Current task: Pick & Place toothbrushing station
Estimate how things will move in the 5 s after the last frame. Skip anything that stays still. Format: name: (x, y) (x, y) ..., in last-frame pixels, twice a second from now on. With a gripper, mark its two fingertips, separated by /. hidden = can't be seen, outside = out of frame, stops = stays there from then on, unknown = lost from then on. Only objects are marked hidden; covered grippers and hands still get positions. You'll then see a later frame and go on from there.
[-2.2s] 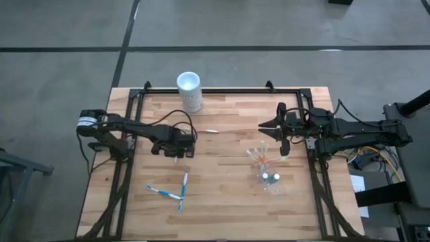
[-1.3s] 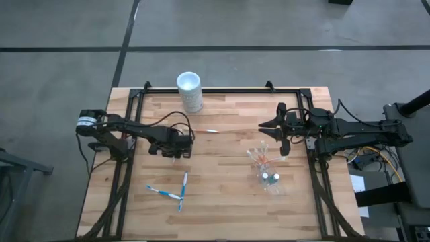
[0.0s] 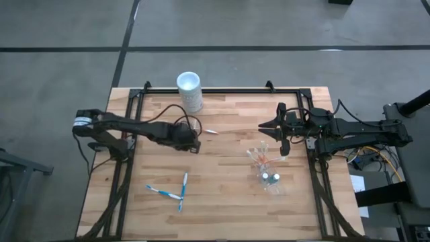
orange and white toothbrush: (191, 136) (217, 119) (225, 118) (227, 121) (228, 122) (228, 122) (228, 122) (229, 123) (229, 124) (230, 125) (231, 127)
robot's left gripper: (186, 145)/(187, 145) (215, 122)/(216, 122) (223, 121)/(223, 122) (224, 124)/(225, 125) (224, 125)/(225, 126) (224, 125)/(225, 127) (224, 125)/(225, 127) (224, 125)/(225, 126) (225, 127)/(225, 128) (226, 129)/(226, 130) (226, 130)/(227, 131)
robot's right gripper: (259, 129)/(258, 127) (259, 129)/(258, 126) (259, 128)/(259, 125) (258, 120)/(258, 117) (254, 119)/(254, 116) (251, 120)/(251, 112) (252, 117)/(253, 107) (252, 117)/(252, 107) (247, 115)/(248, 106) (242, 117)/(243, 107) (242, 117)/(243, 110)

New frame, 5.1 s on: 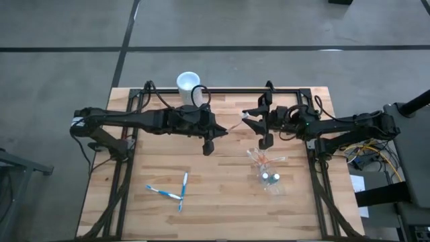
robot's left gripper: (226, 130)/(227, 131) (227, 130)/(227, 131) (227, 129)/(227, 131) (227, 129)/(227, 131) (227, 128)/(227, 130) (227, 128)/(228, 132) (227, 126)/(228, 134) (226, 124)/(228, 133) (222, 115)/(226, 124) (222, 119)/(225, 128) (218, 121)/(222, 130)

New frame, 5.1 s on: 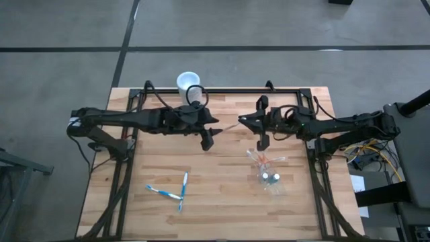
orange and white toothbrush: (230, 127) (242, 133) (253, 138) (265, 144) (265, 151) (265, 158) (266, 163) (266, 166) stops
robot's right gripper: (239, 119)/(239, 118) (243, 121)/(243, 120) (255, 125)/(255, 124) (263, 136)/(262, 135) (261, 148)/(261, 147) (259, 155)/(258, 154) (260, 159)/(260, 157) (261, 159)/(260, 158) (260, 159)/(260, 157) (260, 161)/(260, 155) (261, 158)/(259, 153)

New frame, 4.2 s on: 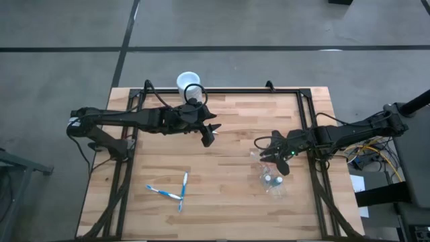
robot's left gripper: (215, 116)/(220, 124) (215, 116)/(220, 124) (215, 116)/(220, 124) (212, 118)/(216, 126) (208, 117)/(213, 124) (202, 114)/(208, 119) (198, 107)/(205, 112) (194, 103)/(201, 108) (190, 97)/(196, 102) (184, 106)/(190, 111) (180, 115)/(184, 122)
robot's right gripper: (260, 160)/(260, 156) (260, 161)/(259, 155) (259, 153)/(258, 147) (259, 134)/(259, 127) (260, 130)/(260, 123) (260, 126)/(261, 120) (261, 124)/(263, 117) (262, 122)/(263, 116) stops

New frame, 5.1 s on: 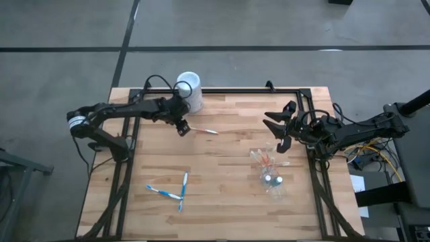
orange and white toothbrush: (201, 130) (201, 130) (201, 130) (201, 130) (201, 129) (201, 128) (200, 127) (201, 126) (216, 120) (232, 109) (239, 114)
robot's left gripper: (182, 117)/(186, 123) (187, 122)/(191, 128) (185, 122)/(188, 129) (185, 126)/(188, 133) (186, 127)/(188, 132) (186, 129)/(187, 131) (187, 128)/(187, 130) (188, 128)/(188, 130) (198, 120)/(198, 122) (214, 108)/(214, 111) (222, 114)/(222, 116)

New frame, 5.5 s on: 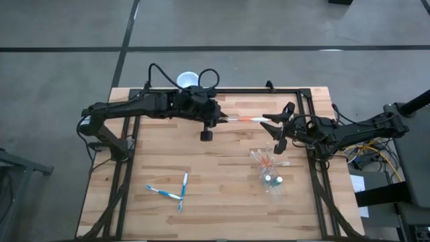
orange and white toothbrush: (245, 119) (245, 119) (249, 116) (254, 117) (260, 118) (262, 120) (260, 122) (257, 123) stops
robot's left gripper: (227, 118)/(227, 120) (227, 118)/(227, 121) (232, 115)/(232, 118) (241, 121)/(241, 124) (245, 118)/(245, 121) (246, 121)/(246, 123) (247, 122)/(247, 125) (240, 124)/(240, 126) (240, 123)/(240, 126) (241, 121)/(241, 126) (241, 113)/(242, 123)

